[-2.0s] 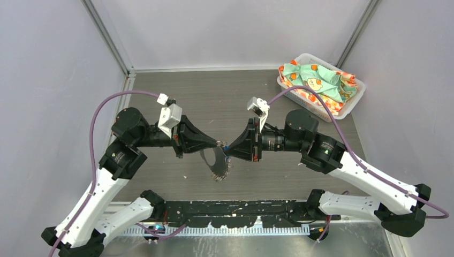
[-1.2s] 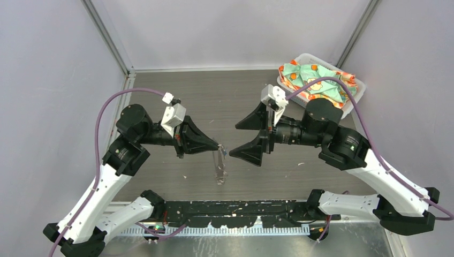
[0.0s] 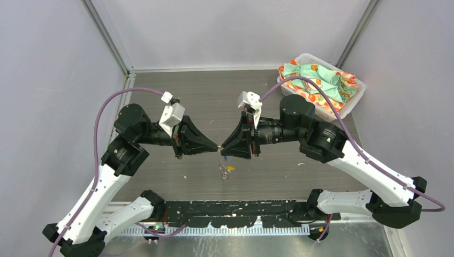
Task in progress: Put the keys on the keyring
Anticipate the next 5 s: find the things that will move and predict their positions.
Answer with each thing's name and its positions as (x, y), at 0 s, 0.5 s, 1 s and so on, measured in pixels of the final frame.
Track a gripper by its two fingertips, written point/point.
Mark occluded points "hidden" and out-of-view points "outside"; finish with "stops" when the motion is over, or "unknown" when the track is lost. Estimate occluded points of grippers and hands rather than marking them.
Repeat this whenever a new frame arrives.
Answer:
key with yellow tag: (229, 169) (220, 176) (221, 178) (220, 182) (221, 184) (220, 182) (227, 176) (229, 175) (227, 175) (220, 175) (215, 172)
robot's right gripper: (221, 152)/(222, 146) (220, 149)/(220, 149) (221, 150)/(221, 150) (222, 156)/(222, 156) (220, 157)/(220, 157) (222, 159)/(223, 155) (226, 158)/(227, 153) (227, 153)/(229, 147) (226, 149)/(226, 149) (227, 151)/(227, 151) (229, 153)/(232, 145)

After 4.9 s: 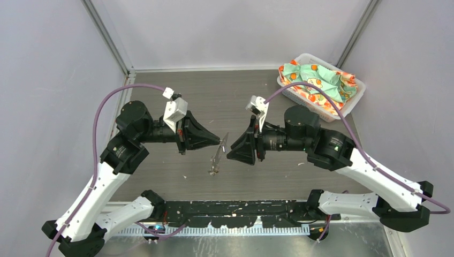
large metal keyring plate: (220, 152) (223, 155) (223, 159) (218, 161) (217, 164) (218, 167) (219, 170) (221, 170) (219, 157) (224, 152) (220, 152)
key with blue tag: (223, 149) (224, 153) (221, 153) (221, 156) (223, 160) (223, 162) (223, 164) (222, 164) (226, 154) (227, 147) (227, 149)
key with yellow tag: (213, 172) (230, 173) (227, 176) (216, 177) (215, 177) (217, 179) (220, 182) (227, 187) (217, 175) (227, 170) (217, 174)
robot's left gripper: (220, 140)/(220, 141) (220, 142)/(219, 143) (219, 143)/(219, 144) (219, 143)/(219, 144) (218, 147)/(216, 156) (217, 153)/(216, 156) (218, 153)/(217, 158) (217, 158)/(217, 158) (221, 147)/(221, 147) (221, 142)/(221, 142) (221, 141)/(221, 142)
robot's right gripper: (227, 155)/(231, 147) (226, 146)/(229, 136) (222, 146)/(223, 141) (220, 146)/(220, 146) (220, 147)/(220, 147) (221, 153)/(221, 153) (218, 156)/(218, 156) (217, 158)/(217, 156) (235, 154)/(238, 143) (225, 147)/(228, 138) (225, 148)/(227, 142)

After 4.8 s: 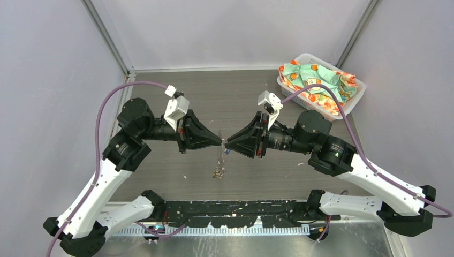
large metal keyring plate: (220, 152) (220, 152) (221, 153) (223, 156) (226, 161) (225, 167) (224, 169) (220, 170) (215, 172) (216, 173) (223, 158)
key with blue tag: (227, 150) (227, 149) (226, 150) (227, 154) (227, 159) (225, 164) (224, 167) (223, 168) (219, 169) (221, 167) (226, 158)
key with yellow tag: (216, 174) (217, 173) (218, 173) (225, 173) (232, 177) (230, 182) (225, 182) (219, 183) (219, 182) (218, 186) (225, 177)
robot's left gripper: (221, 141)/(221, 142) (221, 141)/(221, 142) (221, 141)/(221, 142) (221, 141)/(221, 142) (220, 147)/(218, 157) (219, 154)/(218, 161) (219, 155)/(217, 161) (217, 153)/(215, 162) (216, 159)/(216, 160) (216, 163)/(216, 163) (220, 149)/(220, 149)
robot's right gripper: (226, 144)/(227, 140) (226, 152)/(228, 146) (228, 143)/(231, 131) (224, 141)/(224, 141) (226, 149)/(226, 149) (224, 156)/(224, 156) (222, 158)/(222, 158) (221, 160)/(221, 160) (217, 161)/(217, 161) (215, 156)/(218, 150) (228, 150)/(231, 144)

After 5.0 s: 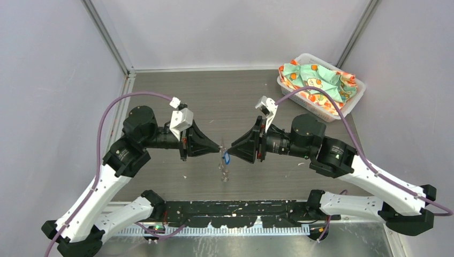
key with blue tag: (226, 158) (225, 155) (225, 152) (224, 151) (224, 150) (224, 148) (226, 149) (225, 151) (228, 155) (233, 159) (234, 161)
robot's left gripper: (220, 148)/(220, 149) (220, 144)/(220, 145) (220, 144)/(220, 145) (220, 144)/(220, 145) (220, 144)/(220, 144) (219, 143)/(219, 143) (220, 142)/(220, 142) (220, 143)/(220, 143) (220, 144)/(220, 145) (220, 145)/(219, 155) (220, 152)/(219, 158)
robot's right gripper: (228, 150)/(231, 144) (225, 150)/(228, 145) (226, 145)/(226, 143) (227, 145)/(227, 145) (228, 151)/(229, 148) (223, 154)/(227, 146) (230, 152)/(230, 152) (229, 147)/(232, 137) (220, 147)/(221, 145) (223, 151)/(223, 151) (223, 158)/(223, 158)

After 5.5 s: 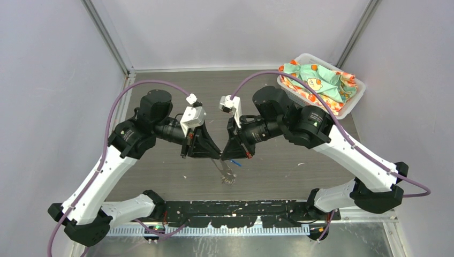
large metal keyring plate: (223, 167) (222, 165) (225, 162) (223, 162) (221, 160) (221, 163) (221, 164) (220, 164) (217, 167) (214, 165) (212, 165)
key with blue tag: (235, 163) (232, 163) (231, 157) (227, 154) (225, 152) (226, 156) (226, 156) (226, 155) stops
key with yellow tag: (227, 180) (226, 179) (229, 178) (229, 180) (221, 178) (224, 180) (226, 182) (223, 184) (219, 186) (207, 189) (208, 191)
robot's right gripper: (222, 157)/(222, 157) (220, 158)/(221, 154) (234, 159)/(235, 152) (229, 152)/(230, 145) (226, 147)/(227, 143) (226, 149)/(226, 148) (226, 150)/(226, 150) (227, 154)/(228, 149) (223, 152)/(223, 150) stops

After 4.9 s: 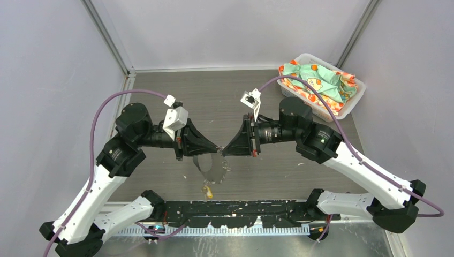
large metal keyring plate: (211, 165) (213, 165) (217, 165) (221, 161) (220, 165) (219, 166) (222, 160) (217, 144) (219, 144) hidden hidden
key with blue tag: (223, 153) (222, 156) (221, 159) (222, 158) (221, 157) (221, 157) (222, 151) (220, 141) (223, 142) hidden hidden
key with yellow tag: (208, 191) (213, 189) (217, 183) (230, 176) (220, 180) (220, 181) (227, 176) (218, 160) (216, 155) hidden hidden
robot's left gripper: (218, 149)/(218, 150) (218, 150)/(217, 151) (217, 151)/(217, 151) (217, 151)/(217, 151) (217, 151)/(217, 151) (218, 150)/(218, 151) (218, 146)/(218, 147) (216, 131)/(216, 132) (214, 131)/(214, 132) (203, 116)/(217, 132) (166, 116)/(185, 123)
robot's right gripper: (223, 151)/(223, 151) (223, 154)/(224, 152) (231, 150)/(231, 147) (225, 157)/(226, 154) (221, 161)/(222, 159) (224, 156)/(224, 156) (237, 162)/(242, 147) (218, 173)/(232, 152) (219, 150)/(220, 149) (241, 142)/(242, 141) (248, 135)/(249, 134)

